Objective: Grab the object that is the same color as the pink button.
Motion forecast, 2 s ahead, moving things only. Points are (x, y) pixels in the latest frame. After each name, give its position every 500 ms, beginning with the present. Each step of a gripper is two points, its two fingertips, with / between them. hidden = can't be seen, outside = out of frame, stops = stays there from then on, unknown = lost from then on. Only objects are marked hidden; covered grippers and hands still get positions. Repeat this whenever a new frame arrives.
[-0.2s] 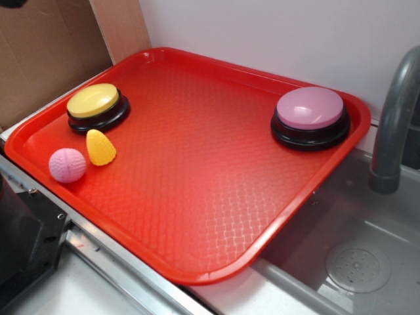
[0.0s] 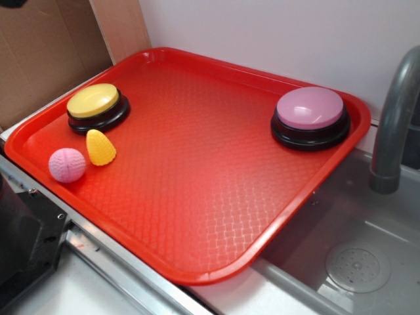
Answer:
robot's right gripper: outside/(20, 8) (4, 37)/(37, 50) (35, 118)/(68, 133) (42, 154)/(77, 169) (56, 168)/(83, 178)

